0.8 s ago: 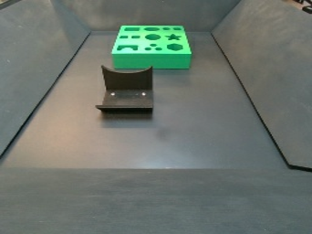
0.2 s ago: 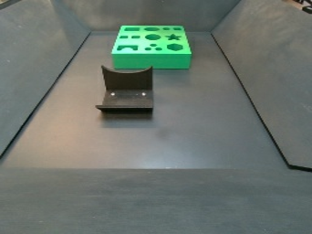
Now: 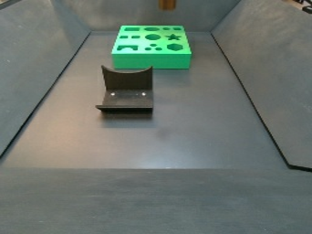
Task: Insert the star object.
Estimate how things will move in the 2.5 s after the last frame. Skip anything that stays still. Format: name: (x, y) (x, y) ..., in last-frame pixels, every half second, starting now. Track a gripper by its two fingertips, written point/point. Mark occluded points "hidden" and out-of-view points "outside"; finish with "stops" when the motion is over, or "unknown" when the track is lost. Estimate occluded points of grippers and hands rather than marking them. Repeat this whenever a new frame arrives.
brown star peg: (168, 1) (171, 9) (173, 16) (174, 21) (173, 22) (174, 24)
robot gripper: outside (161, 4)/(179, 6) (163, 12)/(182, 13) (164, 16)/(182, 18) (163, 18)/(181, 19) (164, 20)/(182, 22)

